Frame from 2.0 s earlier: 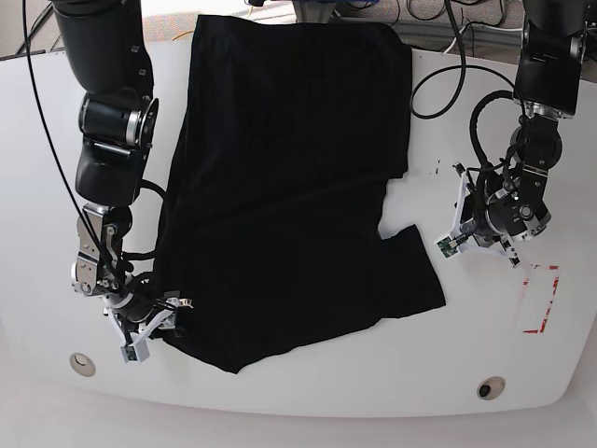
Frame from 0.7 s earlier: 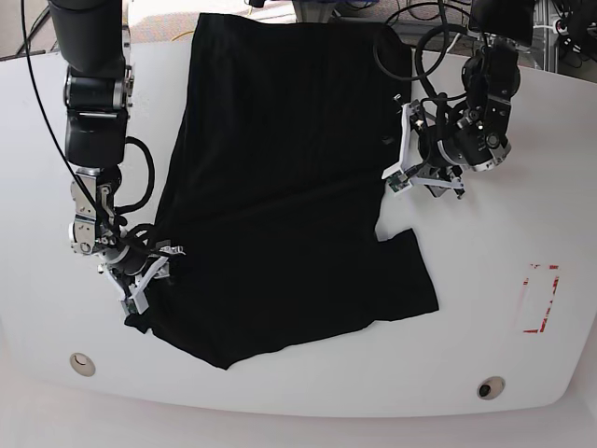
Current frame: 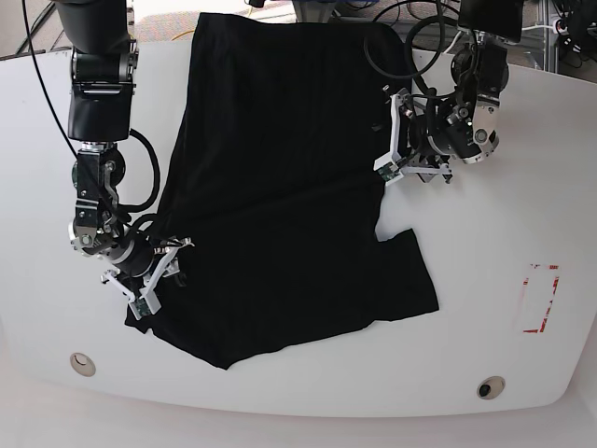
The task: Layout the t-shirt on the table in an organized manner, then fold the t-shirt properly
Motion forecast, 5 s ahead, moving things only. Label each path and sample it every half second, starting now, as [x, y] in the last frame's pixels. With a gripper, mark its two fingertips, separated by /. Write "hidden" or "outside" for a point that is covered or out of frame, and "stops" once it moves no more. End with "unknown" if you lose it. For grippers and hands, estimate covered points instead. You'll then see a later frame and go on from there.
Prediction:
black t-shirt: [283, 191] [283, 191] [293, 193] [317, 197] [342, 203] [367, 209] [377, 212] [376, 212] [367, 210] [326, 199] [308, 194]
robot's left gripper: [393, 158]/[373, 131] [387, 156]/[376, 142] [385, 154]/[384, 153] [454, 170]/[453, 169] [495, 222]/[495, 221] [509, 248]/[488, 221] [540, 261]/[517, 236] [541, 264]/[518, 239] [536, 258]/[513, 233] [520, 257]/[497, 231] [485, 244]/[464, 216]
robot's right gripper: [187, 287]/[167, 293] [171, 289]/[150, 294] [170, 296]/[150, 301] [170, 304]/[149, 308] [172, 297]/[151, 300] [186, 276]/[166, 279] [194, 284]/[165, 284] [210, 284]/[187, 283] [191, 272]/[189, 272] [136, 247]/[135, 247] [108, 207]/[106, 207]

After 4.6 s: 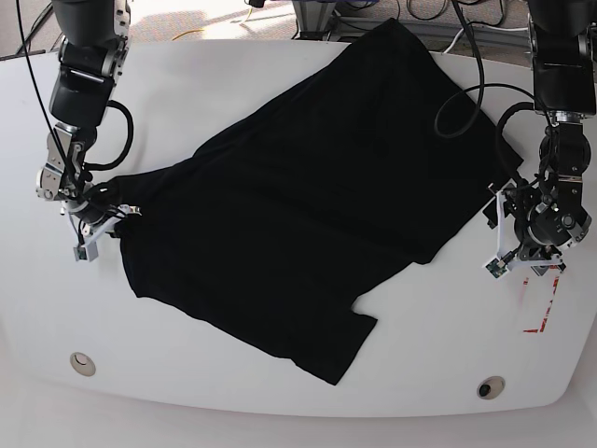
black t-shirt: [316, 197] [306, 194] [295, 190] [295, 190] [295, 190] [296, 191] [303, 193] [315, 203] [325, 215] [330, 218] [331, 218]
robot's left gripper: [515, 256]/[492, 231] [478, 238]/[457, 210] [483, 217]/[460, 191] [507, 198]/[481, 176] [502, 183]/[478, 162] [500, 183]/[476, 163] [492, 176]/[491, 175] [515, 216]/[514, 215] [525, 270]/[524, 269] [539, 280]/[528, 271] [555, 286]/[532, 266]
robot's right gripper: [126, 238]/[125, 238] [107, 203]/[106, 203] [116, 205]/[104, 206] [120, 207]/[101, 208] [123, 215]/[104, 216] [123, 214]/[104, 215] [119, 224]/[99, 225] [119, 249]/[99, 251] [131, 257]/[112, 256] [139, 250]/[121, 249] [142, 222]/[123, 222]

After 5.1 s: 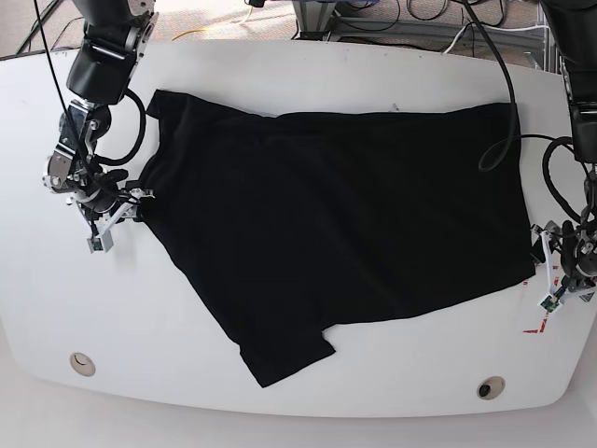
black t-shirt: [331, 218] [332, 218] [330, 217] [314, 207] [300, 198] stops
robot's left gripper: [557, 286]/[533, 265] [550, 280]/[527, 259] [547, 269]/[523, 247] [532, 245]/[510, 220] [518, 230]/[494, 204] [513, 182]/[486, 159] [528, 155]/[499, 137] [502, 136]/[475, 118] [488, 129]/[474, 119] [485, 127]/[479, 122] [484, 125]/[482, 124]
robot's right gripper: [143, 222]/[124, 222] [164, 217]/[146, 219] [151, 209]/[149, 210] [117, 177]/[115, 177] [111, 157]/[110, 157] [118, 172]/[87, 177] [125, 172]/[92, 178] [124, 171]/[91, 177] [125, 153]/[92, 158] [125, 137]/[96, 136] [135, 123]/[108, 121]

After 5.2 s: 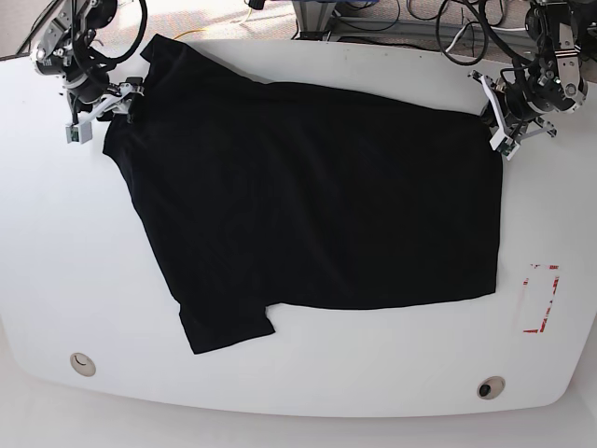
black t-shirt: [299, 197] [302, 198] [300, 198] [298, 216] [298, 234] [295, 239] stops
robot's left gripper: [484, 125]/[482, 124] [487, 132]/[486, 131] [499, 155]/[497, 154] [528, 195]/[526, 194] [521, 228]/[519, 227] [507, 230]/[506, 229] [519, 241]/[490, 231] [525, 210]/[493, 197] [502, 200]/[470, 187] [481, 203]/[452, 191] [466, 196]/[461, 194]
robot's right gripper: [139, 122]/[112, 119] [157, 126]/[132, 124] [142, 120]/[140, 120] [133, 160]/[131, 160] [130, 202]/[128, 202] [129, 213]/[127, 213] [133, 216]/[118, 216] [137, 215]/[112, 214] [137, 215]/[112, 214] [136, 215]/[111, 214] [135, 206]/[113, 206]

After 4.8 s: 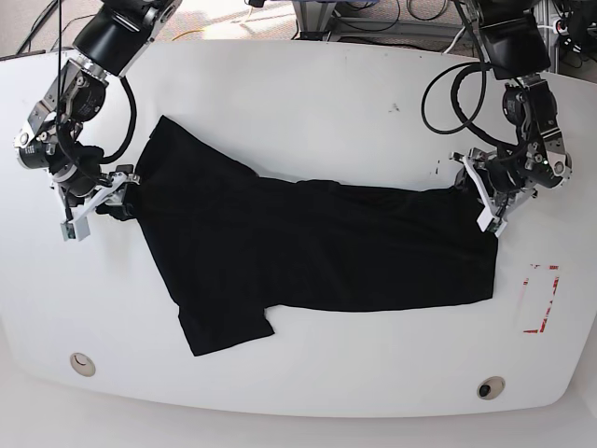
black t-shirt: [294, 240] [294, 240] [294, 240] [294, 240] [294, 240] [294, 240] [291, 237] [291, 238] [292, 244] [293, 248] [310, 240]
robot's left gripper: [470, 197]/[457, 191] [465, 195]/[464, 195] [473, 199]/[472, 199] [472, 198]/[471, 198] [473, 198]/[472, 198] [472, 196]/[471, 195] [476, 201]/[475, 200] [491, 212]/[491, 211] [521, 256]/[519, 256] [537, 290]/[536, 289] [538, 302]/[537, 302]
robot's right gripper: [136, 213]/[111, 212] [131, 196]/[109, 196] [136, 174]/[116, 171] [155, 166]/[119, 165] [166, 163]/[136, 162] [162, 163]/[146, 162] [146, 151]/[145, 151] [135, 162]/[134, 162] [110, 208]/[109, 208] [93, 231]/[92, 231] [83, 264]/[82, 264]

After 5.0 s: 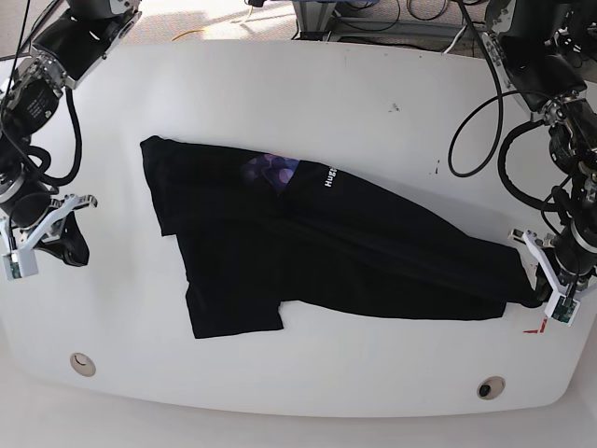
black t-shirt: [310, 240] [319, 241] [327, 242] [327, 242] [327, 242] [327, 242] [327, 242] [327, 242] [320, 249] [311, 278] [304, 325]
robot's left gripper: [538, 299]/[537, 298] [530, 333]/[529, 332] [525, 315]/[524, 314] [521, 300]/[520, 300] [518, 292]/[517, 292] [518, 289]/[517, 289] [518, 290]/[517, 289] [520, 290]/[519, 290] [528, 317]/[527, 317] [541, 371]/[539, 370] [534, 419]/[533, 418]
robot's right gripper: [82, 260]/[81, 260] [86, 279]/[79, 281] [154, 230]/[120, 237] [202, 210]/[174, 214] [222, 195]/[195, 197] [237, 206]/[211, 210] [221, 222]/[220, 222] [218, 230]/[218, 230] [191, 253]/[191, 253] [137, 322]/[136, 322] [120, 397]/[119, 397]

